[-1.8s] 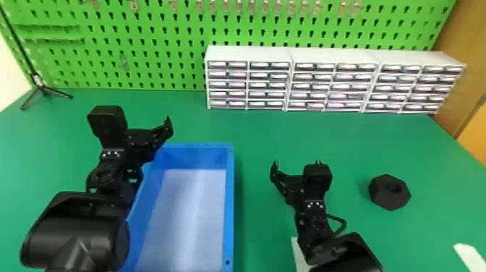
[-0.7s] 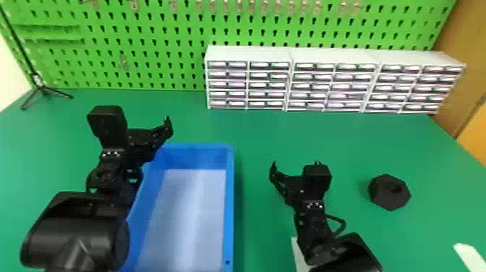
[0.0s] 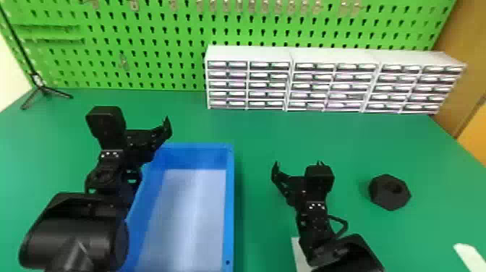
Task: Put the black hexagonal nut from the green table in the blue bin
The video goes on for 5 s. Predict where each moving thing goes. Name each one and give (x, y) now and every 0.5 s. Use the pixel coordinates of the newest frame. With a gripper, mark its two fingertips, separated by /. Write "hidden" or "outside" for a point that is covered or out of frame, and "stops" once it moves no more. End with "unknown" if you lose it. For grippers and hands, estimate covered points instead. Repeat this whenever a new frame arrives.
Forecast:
robot's left gripper: (126, 118)/(166, 119) (124, 119)/(164, 120) (121, 119)/(161, 119) (115, 120)/(156, 119) (113, 122)/(153, 121) (111, 123)/(152, 123) (108, 123)/(149, 123) stops
robot's right gripper: (279, 161)/(317, 161) (301, 162)/(339, 164) (332, 173)/(372, 177) (361, 186)/(402, 188) (384, 199)/(426, 199) (400, 207)/(440, 201) (415, 220)/(451, 208) (418, 223)/(451, 206) (425, 220)/(457, 203) (424, 217)/(456, 200) (420, 217)/(452, 199)

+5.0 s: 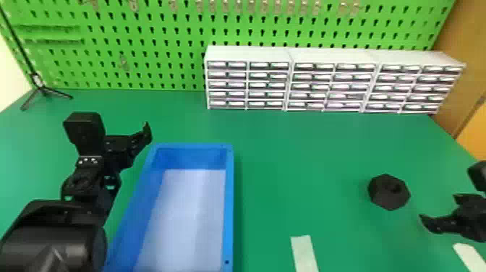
black hexagonal nut: (390, 192) (390, 192) (390, 192) (390, 192) (390, 192) (390, 192) (390, 192) (390, 192) (388, 192) (381, 193) (380, 193)
robot's right gripper: (420, 217)/(452, 199) (414, 213)/(444, 195) (400, 206)/(426, 186) (385, 202)/(409, 182) (373, 202)/(394, 181) (365, 202)/(384, 182) (367, 205)/(386, 186) (363, 204)/(381, 184) (362, 206)/(380, 186) (363, 201)/(372, 191) (366, 199)/(370, 194)

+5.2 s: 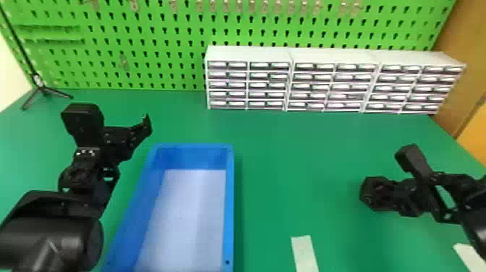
black hexagonal nut: (380, 193) (385, 185) (390, 176) (392, 166) (377, 155) (352, 144) (319, 136) (285, 133) (252, 132) (213, 147) (200, 160)
robot's right gripper: (366, 199)/(370, 194) (366, 197)/(371, 193) (373, 189)/(377, 184) (382, 169)/(387, 165) (366, 158)/(371, 154) (340, 145)/(345, 141) (308, 136)/(313, 133) (277, 132)/(282, 128) (242, 134)/(247, 130) (204, 149)/(208, 144) (189, 163)/(193, 158)

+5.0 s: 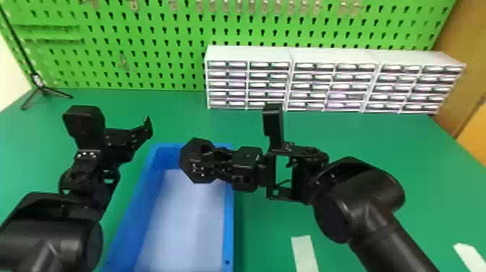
black hexagonal nut: (200, 160) (197, 167) (195, 171) (191, 225) (189, 228) (188, 232) stops
robot's left gripper: (105, 116)/(147, 118) (108, 113)/(149, 116) (110, 112)/(151, 116) (110, 112)/(151, 116) (110, 112)/(151, 116) (110, 112)/(151, 115) (111, 111)/(152, 115) (106, 108)/(148, 111) (106, 106)/(148, 109) (106, 104)/(148, 108) (110, 103)/(152, 109)
robot's right gripper: (189, 163)/(193, 158) (186, 171)/(191, 166) (184, 174)/(188, 169) (183, 179)/(196, 165) (185, 182)/(203, 162) (186, 181)/(204, 161) (207, 168)/(224, 151) (259, 145)/(277, 135) (321, 146)/(340, 143) (357, 164)/(381, 164) (372, 174)/(401, 171)

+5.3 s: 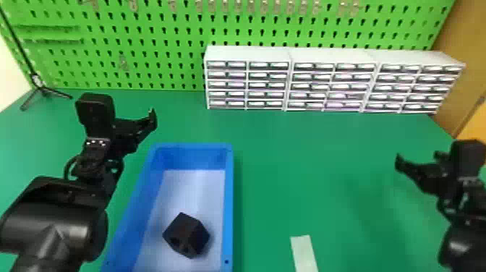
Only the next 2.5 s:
robot's left gripper: (109, 106)/(151, 110) (118, 108)/(158, 111) (127, 113)/(167, 114) (134, 117)/(173, 120) (131, 113)/(170, 117) (129, 112)/(168, 115)
robot's right gripper: (398, 153)/(433, 150) (387, 104)/(423, 107) (331, 108)/(364, 111) (313, 113)/(346, 114) (313, 117)/(346, 116) (316, 123)/(349, 121)

